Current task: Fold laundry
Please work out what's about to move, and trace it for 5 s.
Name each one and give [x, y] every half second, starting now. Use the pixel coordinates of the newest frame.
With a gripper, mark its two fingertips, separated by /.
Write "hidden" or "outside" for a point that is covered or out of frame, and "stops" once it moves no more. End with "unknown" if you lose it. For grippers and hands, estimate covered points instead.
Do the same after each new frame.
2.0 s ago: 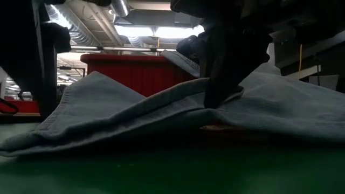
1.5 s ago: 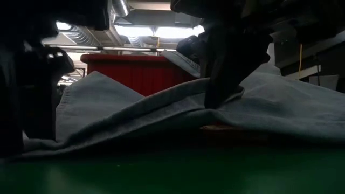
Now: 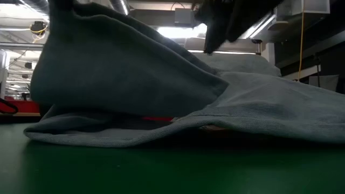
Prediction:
left gripper: [60, 10]/[66, 10] [88, 18]/[93, 18] [103, 21]/[108, 21] [108, 19]/[113, 19] [106, 12]/[112, 12] [102, 8]/[109, 6] outside outside [69, 93]/[85, 90] [89, 112]/[102, 115] [77, 118]/[83, 119]
right gripper: [208, 54]/[231, 41] [180, 30]/[195, 26] [160, 28]/[174, 32] [154, 35]/[166, 40] [154, 35]/[162, 38] [150, 29]/[155, 31] [142, 20]/[147, 23] outside outside outside outside

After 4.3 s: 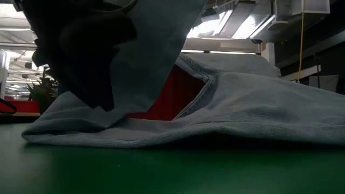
light blue jeans: [184, 84] [185, 84] [185, 84] [186, 87] [185, 91] [188, 93] [192, 97] stops
left gripper: [93, 107]/[109, 110] [84, 119]/[91, 121] [66, 116]/[71, 117] [42, 112]/[46, 110] [15, 103]/[19, 101] outside outside outside outside [66, 104]/[78, 99] [95, 128]/[103, 117]
right gripper: outside outside outside [186, 9]/[192, 10] [199, 15]/[205, 15] [218, 13]/[224, 12] [221, 16]/[226, 15] stops

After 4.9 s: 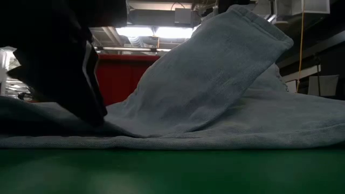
light blue jeans: [192, 98] [192, 98] [190, 99] [186, 102] [186, 109] stops
left gripper: [98, 127]/[106, 114] [85, 131]/[91, 127] [52, 117]/[58, 115] [0, 105]/[3, 102] outside [76, 66]/[80, 65] [102, 79]/[105, 78] [103, 90]/[106, 89] [79, 111]/[83, 110] [78, 111]/[82, 110] [63, 108]/[68, 107]
right gripper: [220, 16]/[225, 16] [220, 16]/[225, 16] [219, 18]/[225, 18] [215, 32]/[221, 32] [221, 58]/[227, 57] [223, 59]/[229, 58] [219, 60]/[225, 60] [219, 60]/[225, 60] [216, 60]/[222, 60] [216, 60]/[222, 60] [216, 67]/[222, 67]

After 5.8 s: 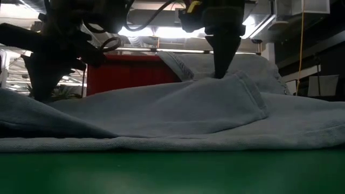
left gripper: [39, 103]/[44, 102] [40, 106]/[46, 104] [31, 88]/[39, 87] [16, 75]/[23, 76] [0, 72]/[6, 72] [11, 71]/[20, 70] [14, 70]/[23, 69] [22, 70]/[30, 69] [10, 71]/[19, 70] outside outside
right gripper: [217, 79]/[222, 78] [218, 80]/[223, 79] [234, 74]/[239, 73] [264, 64]/[276, 63] [298, 56]/[318, 51] [270, 92]/[275, 93] [259, 100]/[263, 104] [256, 107]/[260, 109] [261, 85]/[267, 85] [270, 90]/[277, 91] [272, 101]/[278, 102]

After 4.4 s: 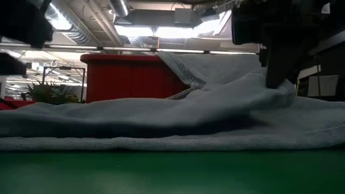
left gripper: outside outside outside outside [56, 89]/[63, 88] [31, 124]/[38, 123] [23, 122]/[30, 123] outside outside outside outside
right gripper: [268, 87]/[275, 88] [277, 102]/[283, 103] [252, 98]/[258, 98] [228, 93]/[233, 94] [207, 92]/[211, 93] [200, 107]/[204, 107] [199, 106]/[203, 107] [211, 113]/[226, 112] [223, 121]/[248, 117] [235, 117]/[263, 112] [248, 95]/[267, 93]

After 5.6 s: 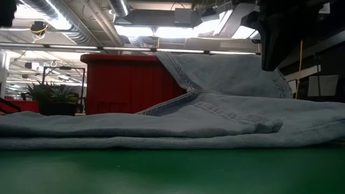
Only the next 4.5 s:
light blue jeans: [190, 113] [190, 113] [190, 113] [190, 113] [190, 113] [190, 113] [188, 113] [180, 110] [172, 106] [164, 103]
right gripper: [264, 70]/[271, 71] [268, 71]/[275, 71] [271, 71]/[278, 72] [274, 71]/[281, 73] [276, 72]/[283, 73] [276, 72]/[283, 73] [275, 69]/[282, 70] [279, 62]/[287, 63] [299, 61]/[307, 60] [314, 60]/[323, 58]

